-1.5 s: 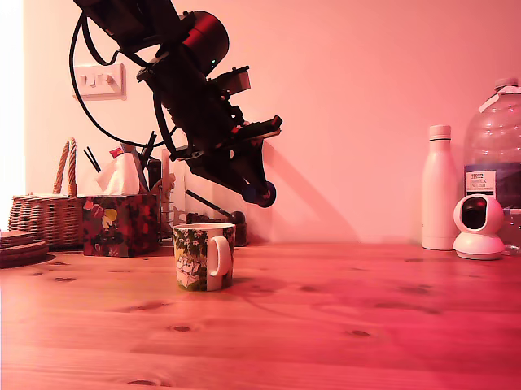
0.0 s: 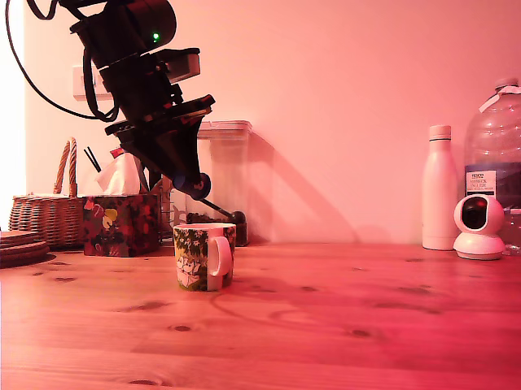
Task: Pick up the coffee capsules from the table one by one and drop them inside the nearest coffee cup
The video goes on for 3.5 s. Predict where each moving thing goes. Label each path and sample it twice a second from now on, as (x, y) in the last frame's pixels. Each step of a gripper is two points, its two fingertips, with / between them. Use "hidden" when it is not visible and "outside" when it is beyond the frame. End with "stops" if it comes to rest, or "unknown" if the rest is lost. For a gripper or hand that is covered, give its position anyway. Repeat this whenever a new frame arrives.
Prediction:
black robot gripper: (196, 197)/(200, 187) (195, 198)/(200, 189) (199, 188)/(205, 179) (193, 197)/(207, 191) (187, 207)/(209, 204) (182, 191)/(205, 189) (178, 135)/(193, 132) (174, 79)/(181, 76)

